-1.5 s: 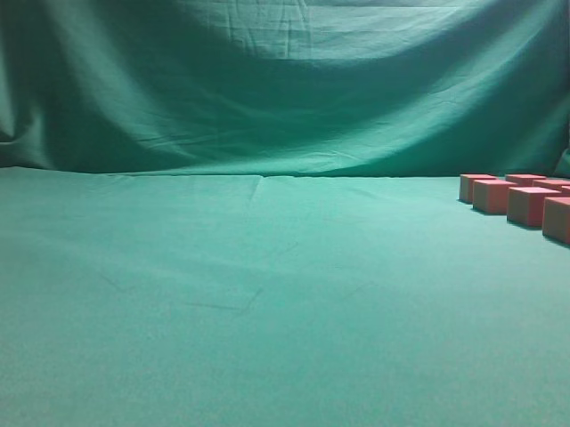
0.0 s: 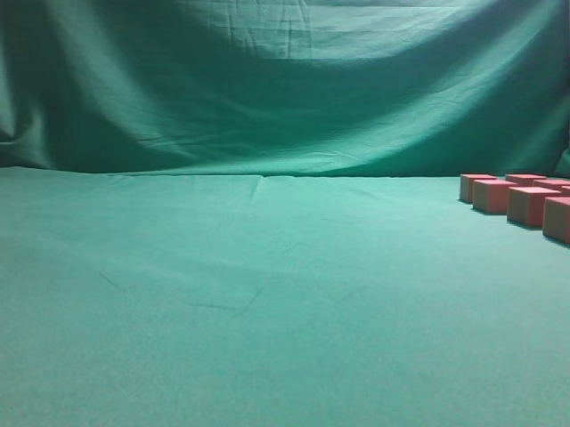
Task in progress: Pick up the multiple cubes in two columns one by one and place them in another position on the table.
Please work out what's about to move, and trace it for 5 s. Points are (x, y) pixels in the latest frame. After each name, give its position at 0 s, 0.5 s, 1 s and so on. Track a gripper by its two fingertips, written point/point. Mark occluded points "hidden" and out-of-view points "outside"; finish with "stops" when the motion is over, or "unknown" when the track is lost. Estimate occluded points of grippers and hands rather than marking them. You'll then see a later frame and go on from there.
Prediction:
pink cube: hidden hidden hidden hidden hidden hidden hidden (363, 150) (351, 188) (351, 197) (349, 204)
black gripper: outside outside (565, 173)/(568, 169) (564, 182)/(568, 177) (563, 197)/(568, 192) (538, 202)/(549, 195) (411, 167)/(441, 159) (336, 164)/(376, 154) (328, 202)/(363, 192) (329, 211)/(365, 200) (313, 215)/(372, 208)

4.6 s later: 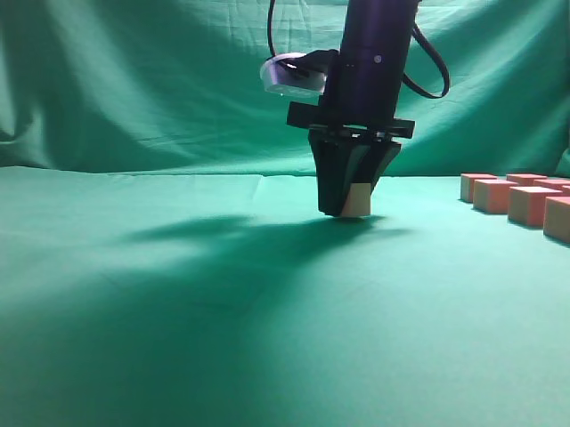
black gripper: (330, 213)/(365, 203) (307, 216)/(375, 209) outside outside outside outside outside outside outside outside (438, 41)/(481, 36)

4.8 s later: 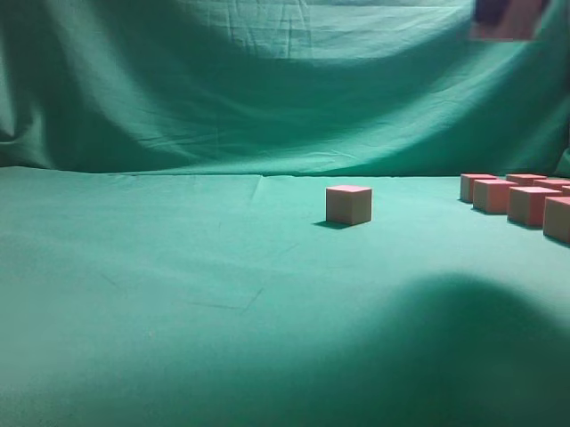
pink cube: (506, 19) (355, 73) (291, 133) (292, 159) (293, 184) (295, 194) (297, 199) stops
black gripper: (486, 24)/(531, 18) (336, 78)/(376, 76) (271, 136)/(311, 141) (272, 162)/(312, 166) (273, 187)/(312, 191) (276, 197)/(315, 200) (275, 200)/(317, 204) (258, 194)/(316, 200) outside outside outside

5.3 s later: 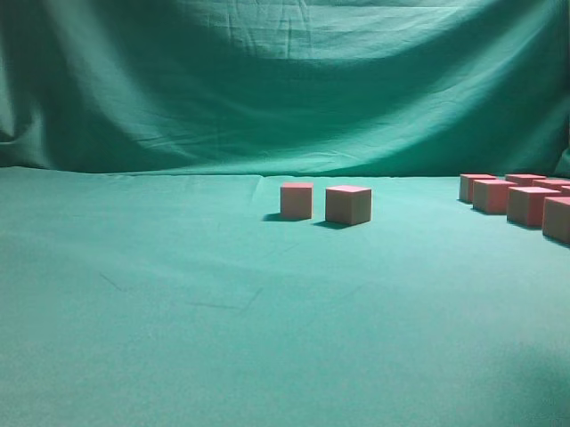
pink cube: (559, 220) (559, 220) (559, 220) (558, 220) (460, 178) (308, 114) (239, 131) (240, 183) (240, 198) stops
black gripper: outside outside (534, 213)/(568, 209) (542, 227)/(568, 220) (443, 192)/(475, 187) (283, 125)/(326, 126) (215, 142)/(259, 143) (219, 194)/(259, 193) (220, 209)/(260, 207) (217, 210)/(259, 207) (212, 209)/(258, 207)

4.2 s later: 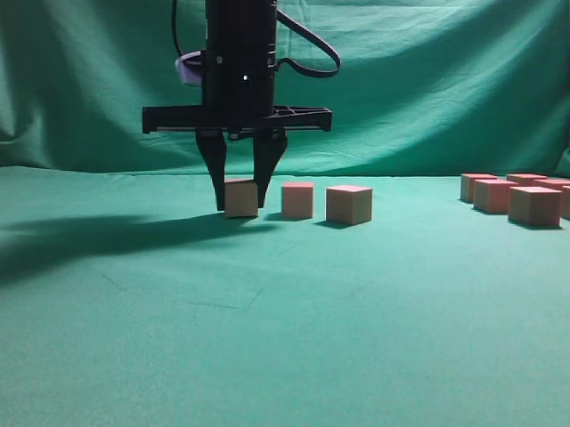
black gripper: (221, 210)/(260, 207) (215, 210)/(259, 207) (209, 209)/(257, 206) (210, 139)/(262, 138) (211, 69)/(266, 69) (211, 12)/(269, 14) outside outside outside outside (561, 169)/(568, 167)

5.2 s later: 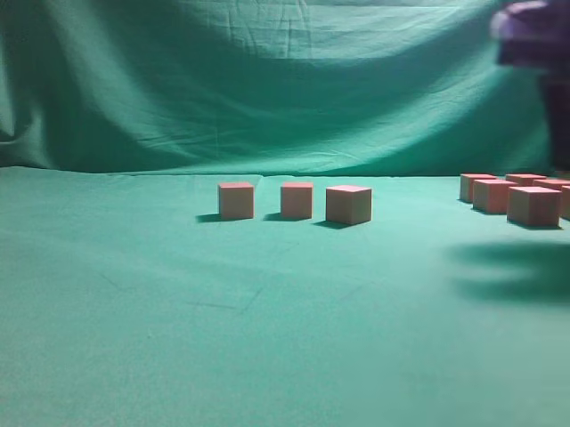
pink cube: hidden (245, 117) (228, 149) (200, 201) (202, 208) stops
black gripper: (561, 169)/(568, 167) (322, 138)/(359, 145) (200, 156)/(249, 165) (175, 208)/(222, 214) (177, 215)/(223, 220) (153, 212)/(241, 222) (141, 129)/(241, 142) outside outside (545, 97)/(568, 93) (493, 170)/(568, 161)

